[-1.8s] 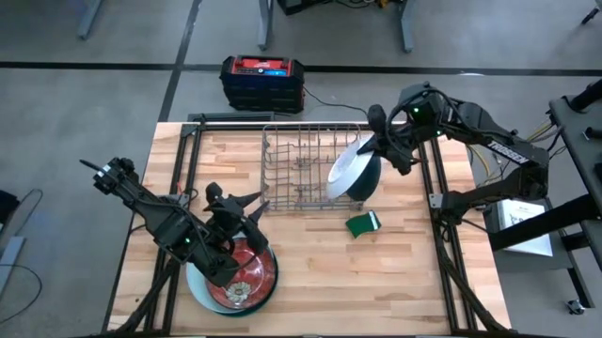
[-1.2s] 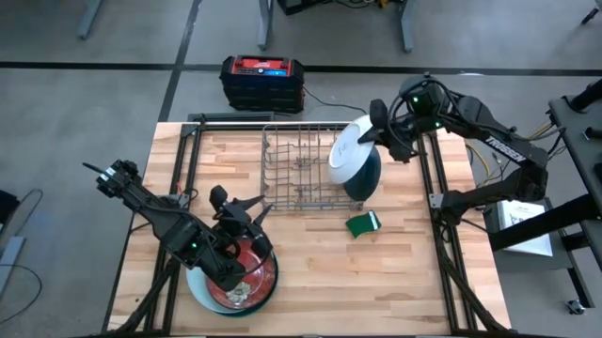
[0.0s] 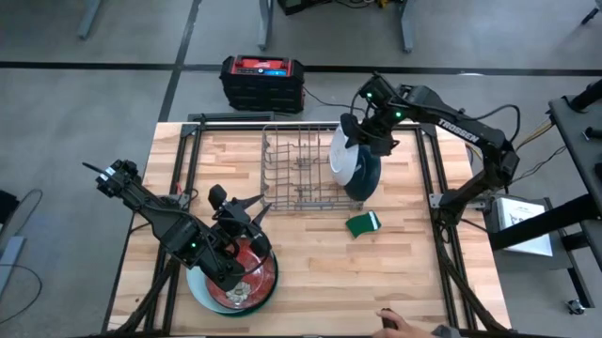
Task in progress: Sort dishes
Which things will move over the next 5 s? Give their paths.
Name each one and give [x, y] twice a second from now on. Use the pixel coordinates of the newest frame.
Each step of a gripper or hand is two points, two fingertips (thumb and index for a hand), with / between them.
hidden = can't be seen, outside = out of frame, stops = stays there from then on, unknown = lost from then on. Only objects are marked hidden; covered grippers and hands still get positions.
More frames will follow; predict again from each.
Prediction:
white plate: [344, 153] [341, 157] [340, 160] [339, 162] [337, 162] stops
human hand: [389, 317]/[376, 313] [381, 311]/[368, 307] [378, 309]/[365, 307] [383, 311]/[370, 310] [388, 310]/[376, 307] [394, 308]/[382, 304] [401, 304]/[388, 301] [407, 300]/[394, 297] [434, 295]/[419, 292] outside outside
robot's right gripper: [347, 148]/[347, 148] [343, 151]/[342, 151] [340, 153]/[340, 153] [341, 155]/[340, 154] [341, 153]/[336, 151] [341, 153]/[335, 149] [344, 147]/[338, 143] [337, 138]/[331, 132] [354, 123]/[350, 118] [375, 115]/[375, 115] [388, 148]/[388, 148]

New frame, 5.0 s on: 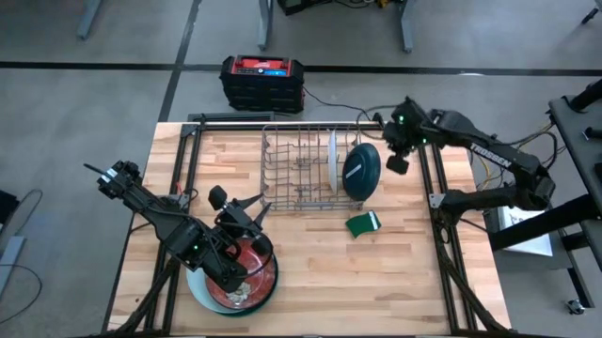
robot's left gripper: [264, 195]/[271, 202] [264, 195]/[271, 202] [264, 195]/[271, 202] [265, 196]/[272, 203] [299, 225]/[304, 231] [321, 214]/[324, 220] [316, 206]/[320, 212] stops
robot's right gripper: [388, 148]/[388, 148] [369, 153]/[369, 153] [367, 149]/[367, 149] [380, 150]/[380, 150] [385, 152]/[385, 152] [387, 155]/[387, 155] [388, 165]/[388, 165] [378, 160]/[378, 160] [366, 154]/[366, 154] [362, 148]/[362, 148] [362, 144]/[362, 144]

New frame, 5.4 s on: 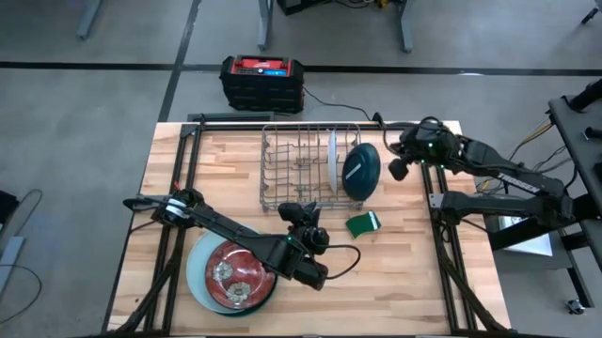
robot's right gripper: [390, 146]/[390, 146] [366, 152]/[366, 152] [378, 153]/[378, 153] [380, 157]/[380, 151] [367, 158]/[367, 148] [364, 148]/[364, 148] [359, 139]/[359, 139] [358, 136]/[358, 136] [354, 140]/[354, 140] [355, 140]/[355, 136] [357, 140]/[356, 131]

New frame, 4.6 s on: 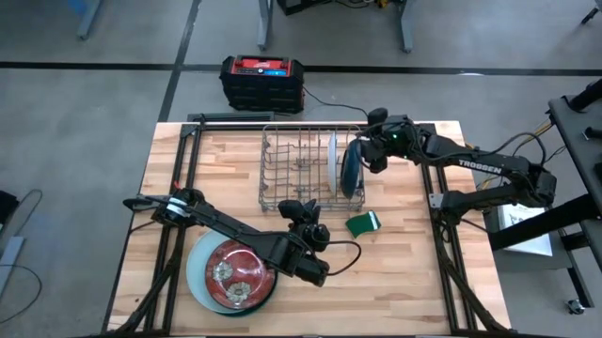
robot's left gripper: [315, 199]/[318, 204] [315, 199]/[318, 204] [315, 199]/[318, 205] [315, 199]/[318, 205] [315, 199]/[318, 204] [314, 199]/[318, 204] [314, 199]/[318, 204] [314, 199]/[318, 204] [314, 199]/[318, 204] [314, 199]/[318, 205] [312, 229]/[315, 237]
robot's right gripper: [356, 140]/[356, 134] [358, 139]/[357, 129] [363, 134]/[363, 122] [359, 140]/[358, 126] [360, 133]/[360, 128] [362, 132]/[362, 132] [355, 138]/[355, 138] [352, 140]/[351, 140] [355, 140]/[354, 133] [372, 130]/[374, 116] [377, 129]/[385, 117]

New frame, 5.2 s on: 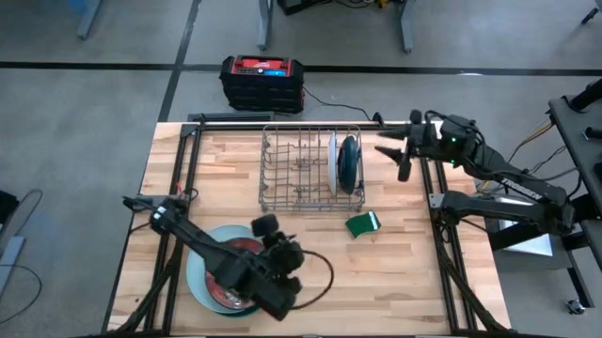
light blue plate: [230, 269] [230, 269] [230, 269] [230, 269] [230, 269] [230, 269] [232, 266] [235, 260] [238, 256] [237, 253] [238, 249]
robot's left gripper: [295, 236]/[298, 244] [260, 267]/[263, 275] [247, 250]/[251, 256] [232, 259]/[235, 266] [225, 254]/[228, 260] [210, 269]/[214, 275] [213, 268]/[217, 274] [219, 261]/[223, 266] [219, 253]/[223, 259] [218, 249]/[221, 255] [217, 246]/[220, 251]
robot's right gripper: [375, 146]/[378, 134] [375, 152]/[376, 142] [375, 165]/[376, 156] [374, 178]/[373, 169] [329, 212]/[328, 205] [295, 233]/[293, 225] [274, 248]/[272, 239] [265, 251]/[263, 241] [266, 242]/[265, 231] [268, 235]/[268, 224] [276, 232]/[277, 221]

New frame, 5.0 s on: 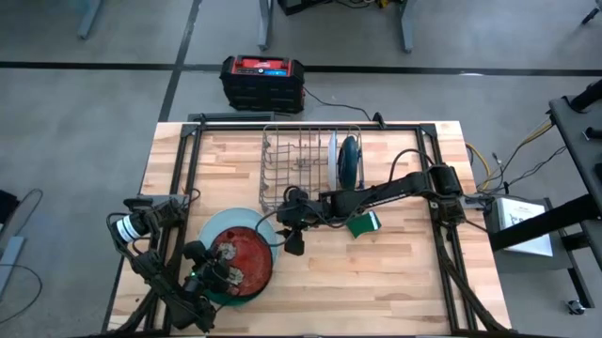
red floral plate: [239, 261] [239, 260] [238, 260] [239, 260] [238, 261] [239, 256] [239, 259] [240, 259] [241, 259] [246, 256] [250, 253]
robot's left gripper: [217, 246]/[220, 251] [218, 246]/[221, 251] [218, 246]/[221, 251] [220, 246]/[223, 251] [219, 246]/[223, 252] [220, 245]/[223, 251] [220, 250]/[223, 256] [220, 251]/[223, 257] [220, 254]/[222, 261] [224, 260]/[227, 267] [227, 264]/[230, 273]
robot's right gripper: [276, 232]/[278, 221] [269, 233]/[270, 221] [268, 246]/[272, 236] [265, 251]/[271, 241] [254, 267]/[257, 258] [260, 253]/[261, 250] [258, 251]/[259, 249] [259, 252]/[260, 250] [260, 246]/[260, 246] [264, 243]/[264, 242] [273, 239]/[274, 239]

